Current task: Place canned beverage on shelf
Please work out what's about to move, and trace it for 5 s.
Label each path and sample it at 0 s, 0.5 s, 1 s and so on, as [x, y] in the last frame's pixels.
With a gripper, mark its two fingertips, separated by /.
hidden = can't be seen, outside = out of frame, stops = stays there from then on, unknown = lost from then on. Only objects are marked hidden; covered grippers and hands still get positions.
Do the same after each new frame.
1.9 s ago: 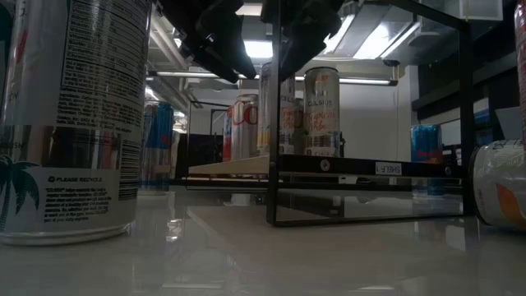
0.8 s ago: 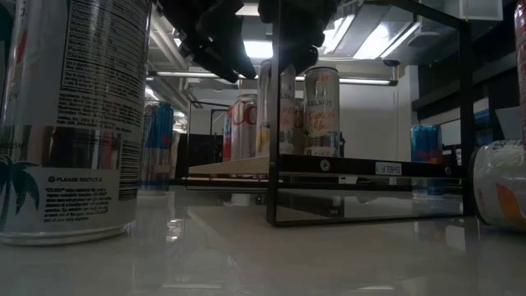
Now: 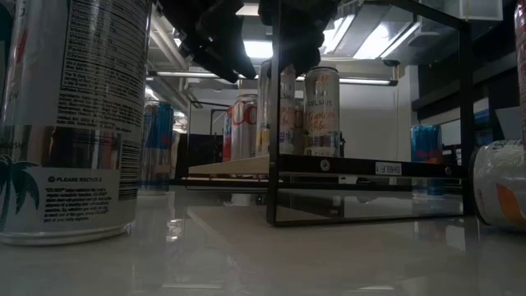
robot's right gripper: [271, 75]/[279, 87] [270, 75]/[279, 87] [270, 75]/[279, 87] [269, 72]/[279, 88] [273, 55]/[283, 75] outside/[328, 25] [371, 3]/[377, 18] [365, 78]/[375, 80] [352, 118]/[367, 119] [339, 131]/[357, 131] [324, 145]/[342, 146]

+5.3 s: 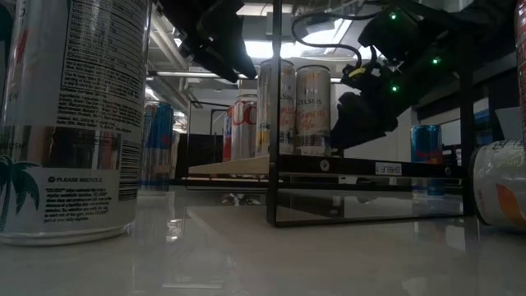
robot's right gripper: [323, 146]/[340, 147] [322, 144]/[340, 145] [355, 120]/[363, 130] [400, 19]/[378, 71] outside/[374, 17] outside outside outside outside outside outside

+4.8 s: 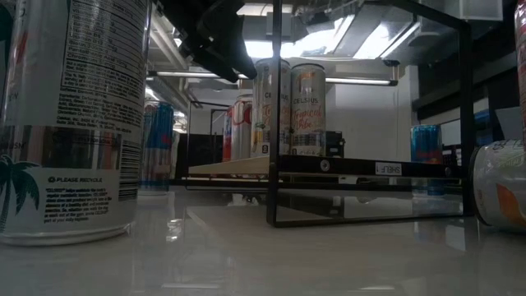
white Celsius can with orange logo: [511, 185] [511, 185] [511, 185] [511, 185] [511, 185] [511, 185] [510, 185] [506, 186] [502, 187] [494, 188] [478, 189]

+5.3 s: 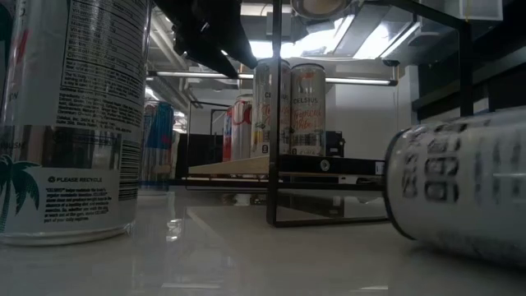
white Celsius can with orange logo: [470, 189] [440, 187] [407, 180] [423, 184] [419, 183] [408, 178] [397, 174] [392, 172] stops
red soda can: [319, 2] [321, 2] [319, 3] [319, 7] [312, 25] hidden hidden hidden hidden [289, 107] [288, 107]
robot's left gripper: [237, 77]/[256, 67] [238, 76]/[256, 66] [237, 76]/[256, 66] [237, 76]/[256, 66] [237, 76]/[256, 67] [229, 35]/[241, 10] [225, 22]/outside stops
robot's right gripper: outside outside outside outside [298, 9]/[306, 41] [288, 68]/[297, 91] [285, 88]/[303, 105] [279, 93]/[299, 109] [279, 92]/[300, 110] stops

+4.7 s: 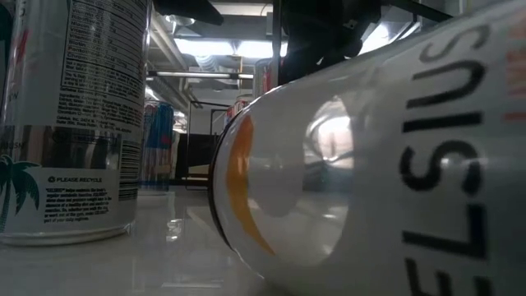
robot's left gripper: [225, 22]/outside [225, 22]/outside [225, 22]/outside [225, 22]/outside [234, 10]/outside outside [288, 13]/outside [291, 49]/[319, 30] [282, 64]/[309, 48] [282, 65]/[309, 48] [276, 72]/[303, 55]
robot's right gripper: [280, 89]/[302, 113] [280, 88]/[302, 113] [282, 86]/[303, 114] [280, 84]/[304, 115] [286, 75]/[307, 108] [340, 39]/[347, 76] [379, 39]/[379, 65] stops

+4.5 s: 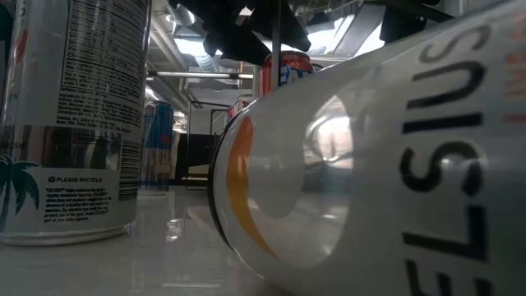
robot's left gripper: [282, 65]/[309, 48] [276, 72]/[303, 55] [274, 64]/[300, 45] [254, 51]/[275, 32] [216, 56]/[215, 14] [223, 63]/[218, 20] [252, 78]/[256, 42] [254, 82]/[259, 48] [254, 83]/[259, 49] [254, 83]/[259, 49] [252, 87]/[258, 55]
robot's right gripper: [382, 41]/[382, 65] [382, 41]/[382, 65] [382, 41]/[382, 65] [379, 42]/[381, 65] [378, 42]/[379, 64] [371, 40]/[375, 62] [362, 32]/[366, 58] outside/[304, 7] [285, 14]/[275, 44] [286, 50]/[277, 69] [288, 62]/[281, 80]

